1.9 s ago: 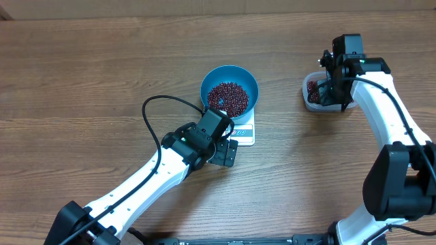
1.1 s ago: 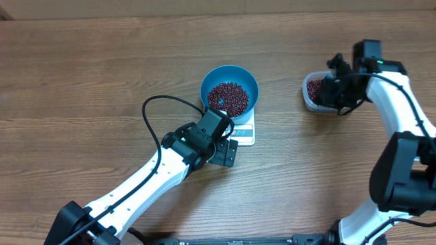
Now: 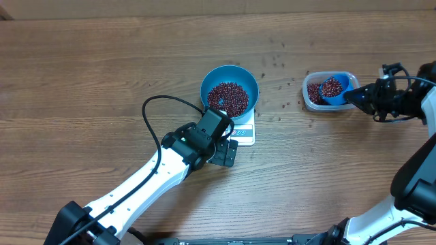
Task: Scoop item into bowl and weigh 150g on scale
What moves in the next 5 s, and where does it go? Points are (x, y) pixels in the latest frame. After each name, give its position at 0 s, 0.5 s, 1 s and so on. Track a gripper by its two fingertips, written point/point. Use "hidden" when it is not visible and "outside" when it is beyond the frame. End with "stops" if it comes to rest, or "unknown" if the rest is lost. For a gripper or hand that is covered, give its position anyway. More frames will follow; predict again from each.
blue plastic scoop: (337, 90) (341, 86) (336, 79) (318, 66) (294, 54) (258, 65) (244, 78) hidden hidden (251, 57) (279, 61)
robot's left gripper: (199, 142)/(231, 150) (199, 142)/(231, 150) (199, 142)/(231, 150) (199, 142)/(231, 150) (199, 142)/(231, 150) (199, 142)/(231, 150) (199, 142)/(231, 150) (199, 142)/(231, 150) (199, 142)/(231, 150) (200, 141)/(232, 149) (205, 134)/(236, 142)
robot's right gripper: (345, 96)/(345, 96) (346, 97)/(346, 97) (352, 85)/(352, 85) (346, 74)/(346, 74) (306, 65)/(306, 65) (266, 74)/(266, 74) (247, 82)/(247, 82) (244, 81)/(244, 81) (243, 81)/(243, 81) (248, 75)/(248, 75) (287, 59)/(287, 59)

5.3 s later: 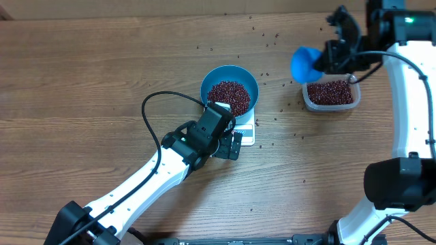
blue plastic scoop: (308, 65) (336, 84) (331, 89) (328, 90) (344, 85) (330, 71) (285, 73) (243, 75) (239, 71) (236, 68) (234, 66)
robot's right gripper: (317, 67)/(317, 67) (340, 84)/(340, 84) (326, 98)/(326, 98) (334, 100)/(334, 100) (351, 99)/(351, 99) (338, 78)/(338, 78) (280, 81)/(280, 81) (253, 81)/(253, 81) (248, 66)/(248, 66) (244, 73)/(244, 73) (246, 72)/(246, 72)

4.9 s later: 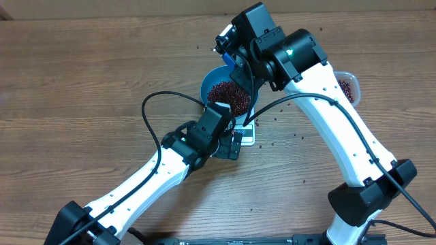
blue plastic scoop: (234, 66) (234, 65) (247, 57) (248, 58) (247, 57) (262, 50) (282, 61) (304, 77) (324, 89) (336, 86) (294, 67)
robot's right gripper: (245, 72)/(245, 72) (246, 71)/(246, 71) (257, 66)/(257, 66) (257, 66)/(257, 66) (252, 67)/(252, 67) (265, 63)/(265, 63) (337, 68)/(337, 68) (332, 90)/(332, 90) (324, 92)/(324, 92) (340, 88)/(340, 88) (303, 70)/(303, 70)

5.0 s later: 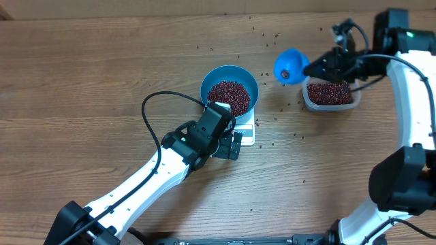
blue plastic scoop: (294, 67) (253, 56) (242, 60) (239, 61) (239, 61) (241, 61) (255, 59) (268, 56) (306, 56) (349, 80) (340, 88)
robot's right gripper: (303, 70)/(303, 70) (261, 64)/(261, 64) (250, 71)/(250, 71) (247, 71)/(247, 71) (249, 72)/(249, 72) (249, 72)/(249, 72) (259, 67)/(259, 67) (279, 62)/(279, 62) (316, 61)/(316, 61) (351, 79)/(351, 79) (329, 89)/(361, 92)

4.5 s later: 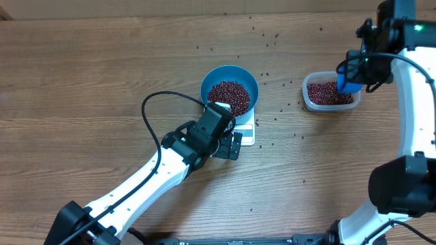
blue plastic scoop: (349, 80) (340, 88) (332, 96) (329, 97) (329, 97) (329, 97) (328, 97) (326, 95) (329, 95) (332, 95) (334, 94)
robot's right gripper: (351, 79)/(351, 79) (329, 89)/(361, 92) (319, 77)/(351, 82) (298, 73)/(314, 78) (240, 73)/(261, 70) (279, 84)/(301, 88) (318, 103)/(335, 116) (316, 111)/(317, 112) (338, 108)/(338, 108) (338, 110)/(338, 110) (344, 106)/(344, 106)

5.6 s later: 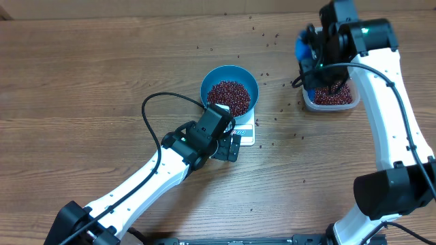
blue plastic scoop: (307, 60) (251, 55) (242, 64) (242, 79) (242, 90) (242, 96) stops
robot's right gripper: (304, 80)/(304, 80) (256, 80)/(256, 80) (258, 90)/(258, 90) (253, 99)/(253, 99) (250, 104)/(251, 103) (244, 107)/(257, 91) (280, 87)/(298, 87) (261, 113)/(273, 121) (269, 101)/(287, 116) (261, 116)/(269, 126) (256, 112)/(262, 121)

